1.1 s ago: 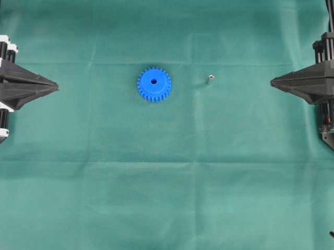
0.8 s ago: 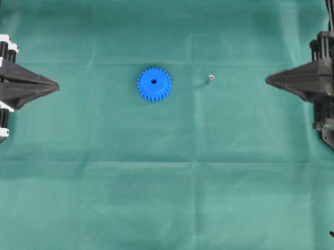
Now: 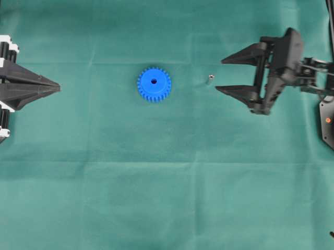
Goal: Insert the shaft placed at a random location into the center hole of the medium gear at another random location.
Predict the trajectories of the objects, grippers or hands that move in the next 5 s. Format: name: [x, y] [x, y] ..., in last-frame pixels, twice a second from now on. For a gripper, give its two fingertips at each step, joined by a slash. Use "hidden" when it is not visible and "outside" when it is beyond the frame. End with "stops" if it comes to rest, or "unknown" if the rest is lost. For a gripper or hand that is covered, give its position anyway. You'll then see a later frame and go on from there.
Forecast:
small metal shaft: [210, 80] [210, 80] [210, 80] [210, 76] [210, 73] [209, 71] hidden hidden hidden hidden hidden
right gripper: [221, 61]/[215, 87] [212, 67]/[205, 90] [207, 73]/[206, 79] [207, 69]/[206, 75] [208, 65]/[206, 71] [197, 63]/[195, 69] [170, 64]/[168, 70] [152, 65]/[150, 71] [149, 66]/[147, 72] [149, 70]/[147, 76] [150, 73]/[149, 79]

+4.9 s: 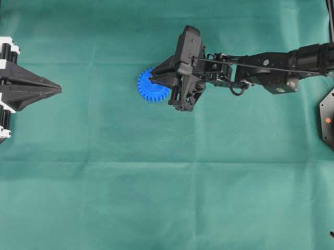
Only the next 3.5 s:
right gripper: [150, 72]/[149, 79] [151, 74]/[149, 80] [151, 75]/[150, 81] [151, 70]/[148, 87] [153, 57]/[146, 81] [180, 54]/[174, 81] [227, 57]/[222, 84] [237, 59]/[232, 87]

